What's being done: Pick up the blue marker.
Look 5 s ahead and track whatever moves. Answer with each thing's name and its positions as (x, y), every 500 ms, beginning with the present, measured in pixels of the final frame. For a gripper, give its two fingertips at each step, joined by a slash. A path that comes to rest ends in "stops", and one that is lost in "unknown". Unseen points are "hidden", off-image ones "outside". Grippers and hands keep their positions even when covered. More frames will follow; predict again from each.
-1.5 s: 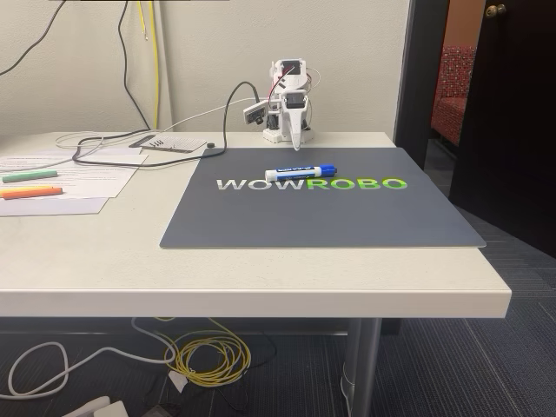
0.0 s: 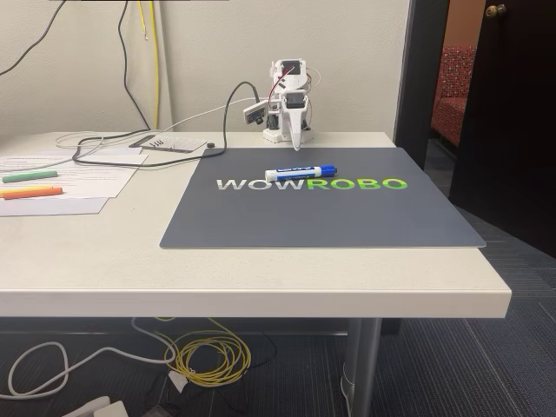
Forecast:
gripper: (297, 151)/(297, 151) (297, 151)/(297, 151) (298, 146)/(298, 146) (299, 121)/(299, 121) (299, 108)/(299, 108) (295, 139)/(295, 139) (295, 155)/(297, 154) (295, 166)/(298, 168) (298, 173)/(301, 177) stops

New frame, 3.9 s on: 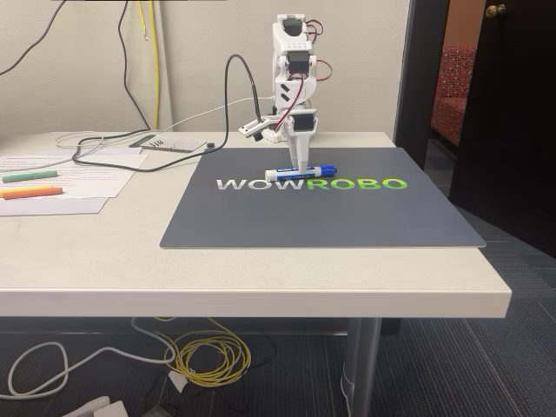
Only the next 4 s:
blue marker: (301, 173) (300, 173) (300, 173) (299, 172) (299, 165) (302, 143) (302, 105) (302, 68) (298, 55)
gripper: (297, 173)/(300, 176) (299, 176)/(302, 180) (300, 176)/(302, 180) (300, 176)/(302, 178) (300, 175)/(301, 177) (303, 147)/(304, 148) (303, 109)/(303, 108) (303, 77)/(303, 73) (298, 65)/(298, 60)

